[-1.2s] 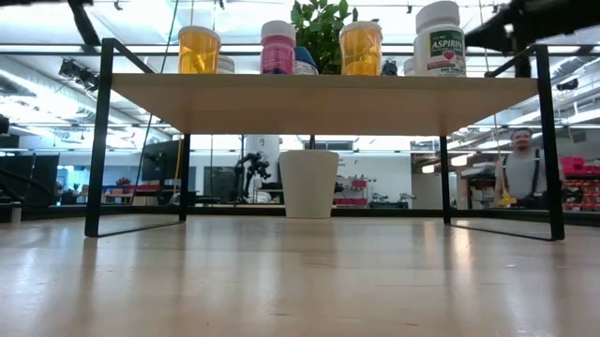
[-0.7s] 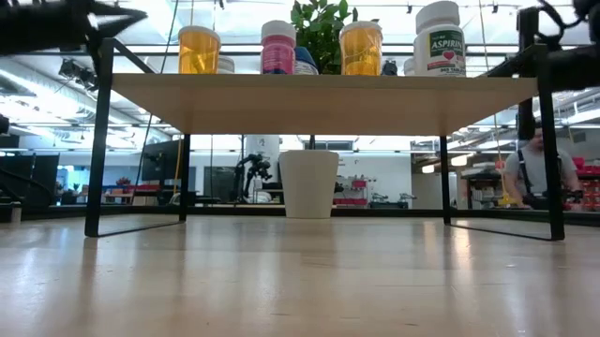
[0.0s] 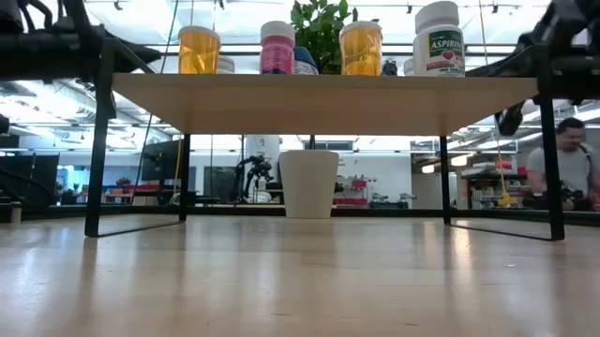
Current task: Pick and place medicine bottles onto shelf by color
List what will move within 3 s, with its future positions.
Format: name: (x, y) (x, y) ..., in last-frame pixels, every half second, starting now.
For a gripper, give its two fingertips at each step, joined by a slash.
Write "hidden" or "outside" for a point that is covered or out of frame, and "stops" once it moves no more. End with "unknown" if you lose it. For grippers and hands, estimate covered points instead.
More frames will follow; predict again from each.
left gripper: (162, 54)/(155, 59) (163, 65)/(157, 73) stops
right gripper: (464, 74)/(469, 80) (462, 78)/(467, 81) (455, 58)/(469, 86) (486, 61)/(523, 49) (502, 40)/(554, 28) (514, 12)/(577, 11) outside

